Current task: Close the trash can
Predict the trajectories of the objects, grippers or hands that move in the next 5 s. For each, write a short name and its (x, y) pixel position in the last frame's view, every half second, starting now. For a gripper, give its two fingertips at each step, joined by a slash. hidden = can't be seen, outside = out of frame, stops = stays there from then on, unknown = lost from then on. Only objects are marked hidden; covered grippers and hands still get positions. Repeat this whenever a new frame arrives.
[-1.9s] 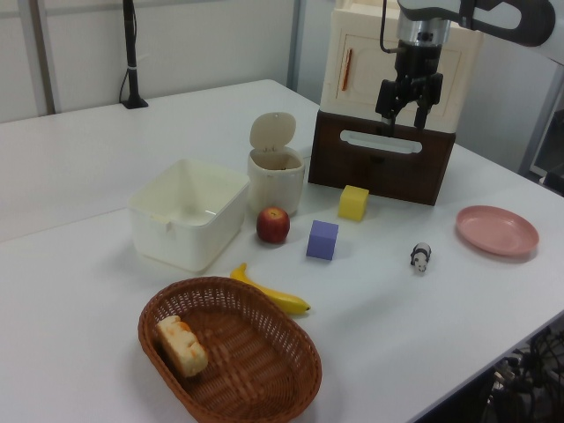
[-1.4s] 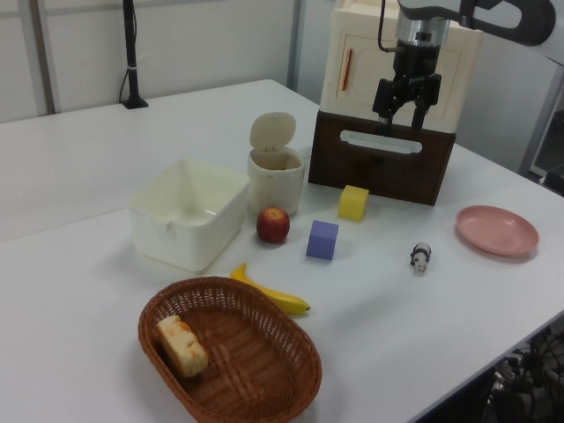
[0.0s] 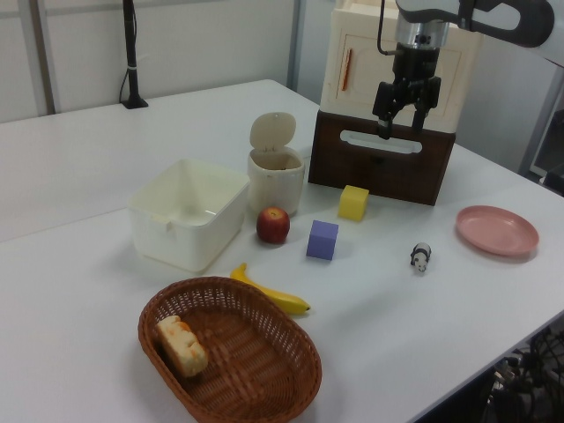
gripper: (416, 131)/(385, 138) (411, 135)/(387, 141) (397, 142)/(396, 142) (378, 131)/(378, 131) (355, 118)/(354, 118) (338, 95)/(338, 95) (325, 91)/(324, 91) (304, 86)/(303, 86) (293, 100)/(293, 100) (291, 104)/(291, 104) (285, 110)/(284, 110)

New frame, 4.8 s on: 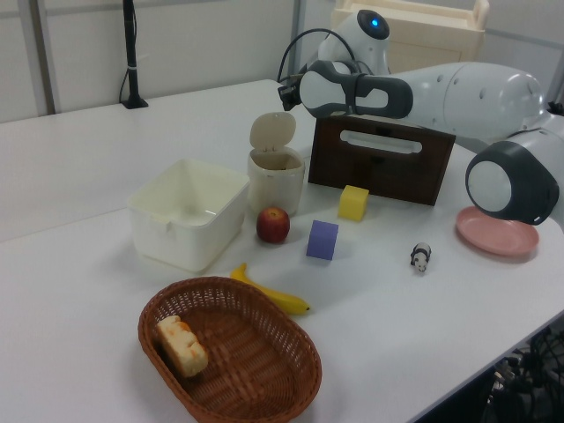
white trash can lid: (272, 131) (272, 131) (273, 134) (275, 140) (276, 150) (276, 154) (275, 158) stops
gripper: (286, 108)/(286, 108) (284, 113)/(284, 113) (284, 121)/(284, 121) (284, 130)/(284, 130) (288, 146)/(288, 146) (290, 152)/(290, 153) (290, 161)/(289, 161) (289, 162)/(289, 162) (289, 162)/(288, 162) (296, 128)/(295, 128) (332, 127)/(331, 127)

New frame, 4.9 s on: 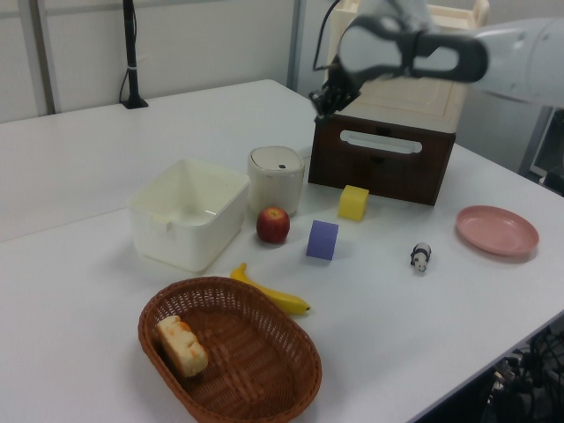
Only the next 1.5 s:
gripper: (322, 124)/(322, 124) (384, 140)/(362, 144) (408, 131)/(375, 135) (411, 131)/(378, 134)

